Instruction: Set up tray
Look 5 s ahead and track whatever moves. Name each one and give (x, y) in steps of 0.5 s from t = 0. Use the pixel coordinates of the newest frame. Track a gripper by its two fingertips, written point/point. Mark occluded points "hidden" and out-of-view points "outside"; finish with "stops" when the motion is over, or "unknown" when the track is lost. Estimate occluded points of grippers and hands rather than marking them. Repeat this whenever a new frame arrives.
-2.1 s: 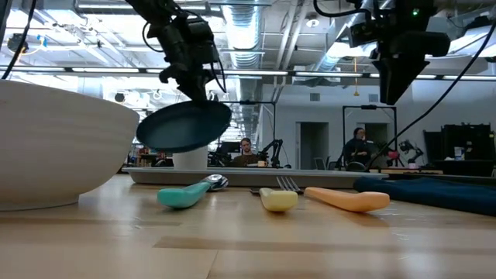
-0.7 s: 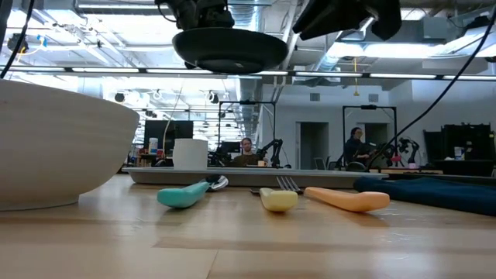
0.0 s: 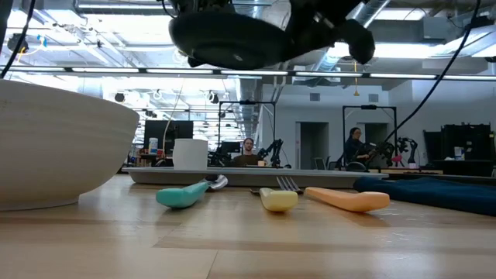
dark teal plate: (230, 40) (238, 31) (248, 46) (255, 55) (259, 56) (261, 57) (257, 59) (252, 62) (242, 79) (228, 107) (217, 132)
robot's left gripper: (226, 62)/(226, 62) (226, 64)/(226, 61) (209, 76)/(204, 74) (195, 51)/(188, 45) (215, 43)/(204, 40) (217, 46)/(209, 44) (212, 45)/(212, 45) (210, 46)/(210, 46) (192, 79)/(192, 79) (177, 115)/(177, 115) (185, 121)/(185, 121)
robot's right gripper: (280, 60)/(277, 57) (283, 47)/(283, 46) (293, 62)/(293, 62) (303, 71)/(303, 71) (304, 70)/(304, 70) (304, 70)/(303, 70) (302, 69)/(299, 67) (302, 69)/(294, 64) (312, 68)/(299, 60) (332, 47)/(321, 42) (358, 51)/(346, 49)

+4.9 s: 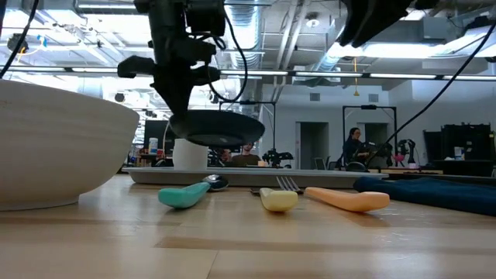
dark teal plate: (218, 129) (214, 148) (212, 159) (209, 163) (206, 167) stops
white bowl: (35, 143) (35, 143) (35, 143) (35, 143) (35, 143) (35, 143) (35, 143) (35, 143) (32, 143) (25, 143) (35, 115)
robot's left gripper: (181, 120)/(181, 120) (170, 150)/(170, 150) (170, 158)/(170, 158) (168, 158)/(167, 159) (166, 159)/(162, 160) (150, 136)/(142, 136) (117, 103)/(106, 99) (116, 105)/(106, 102) (107, 126)/(96, 123) (101, 137)/(89, 134) (104, 124)/(103, 124)

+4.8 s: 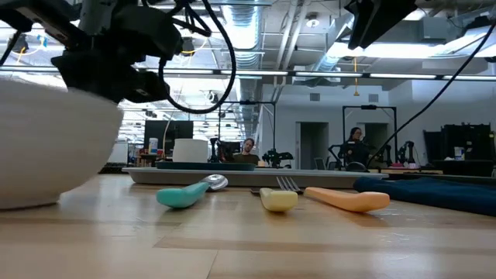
white bowl: (17, 142) (83, 83) (165, 91) (185, 109) (188, 127) (191, 140) (195, 147) (201, 150) (203, 150) stops
robot's left gripper: (94, 132)/(92, 132) (152, 86)/(152, 86) (195, 87)/(195, 87) (208, 107)/(208, 107) (212, 120)/(212, 120) (215, 123)/(215, 123) (222, 138)/(222, 138) (226, 138)/(226, 138) (227, 137)/(227, 137) (229, 138)/(225, 138) (226, 135)/(221, 136)
robot's right gripper: (361, 48)/(351, 50) (362, 49)/(351, 51) (365, 51)/(354, 52) (364, 50)/(353, 52) (369, 52)/(357, 54) (369, 52)/(357, 54) (379, 57)/(366, 58) stops

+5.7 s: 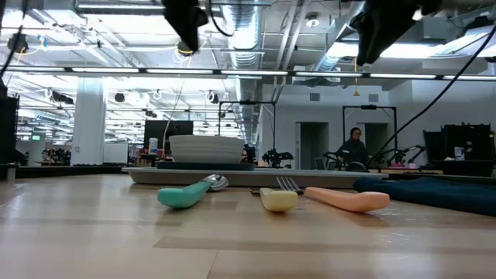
dark blue cloth napkin: (442, 195) (442, 195) (442, 195) (442, 195) (442, 195) (442, 195) (444, 195) (423, 159) (383, 114) (335, 118) (308, 141)
robot's left gripper: (196, 52)/(193, 50) (177, 55)/(173, 48) (189, 47)/(185, 39) (191, 43)/(187, 36) (190, 44)/(186, 37) (186, 56)/(182, 48) (186, 56)/(182, 48) (177, 34)/(169, 24) (172, 3)/outside outside outside
robot's right gripper: (369, 64)/(360, 66) (427, 107)/(405, 108) outside/(455, 109) outside outside outside outside outside (356, 50)/(356, 50) (332, 77)/(332, 77) (300, 111)/(300, 111)

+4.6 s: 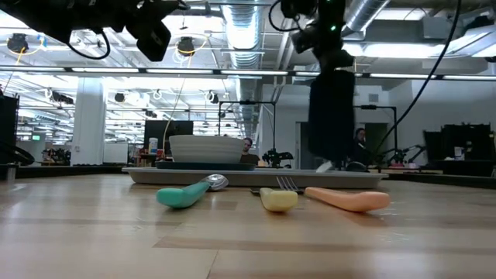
dark blue cloth napkin: (332, 118) (301, 146) (295, 150) (299, 153) (302, 155) (304, 159) (298, 170) stops
robot's left gripper: (176, 1)/outside outside (175, 5)/outside (174, 8)/outside stops
robot's right gripper: (324, 80)/(324, 80) (303, 123)/(303, 123) (292, 134)/(292, 134) (297, 142)/(297, 142) (297, 143)/(297, 143) (297, 153)/(297, 153) (293, 178)/(293, 178) (290, 177)/(291, 176) (290, 177)/(291, 176) (292, 178)/(291, 175) (295, 168)/(293, 166)

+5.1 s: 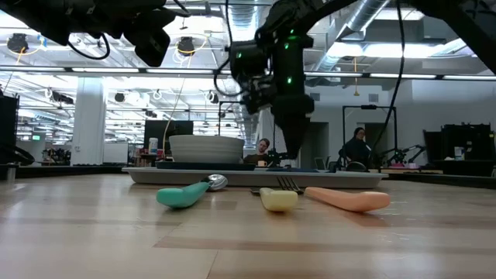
robot's left gripper: (174, 13)/(166, 2) (173, 13)/(165, 3) (172, 20)/(163, 10) (172, 20)/(164, 10) (149, 9)/outside (155, 65)/(148, 61) (124, 75)/(117, 70) (120, 76)/(112, 71) stops
robot's right gripper: (293, 160)/(291, 158) (297, 101)/(299, 105) (330, 118)/(336, 122) (277, 95)/(290, 118) (289, 112)/(307, 135) (294, 113)/(318, 136) (310, 138)/(336, 154) (287, 166)/(317, 179) (304, 181)/(332, 187) (300, 190)/(329, 194) (313, 212)/(338, 212)

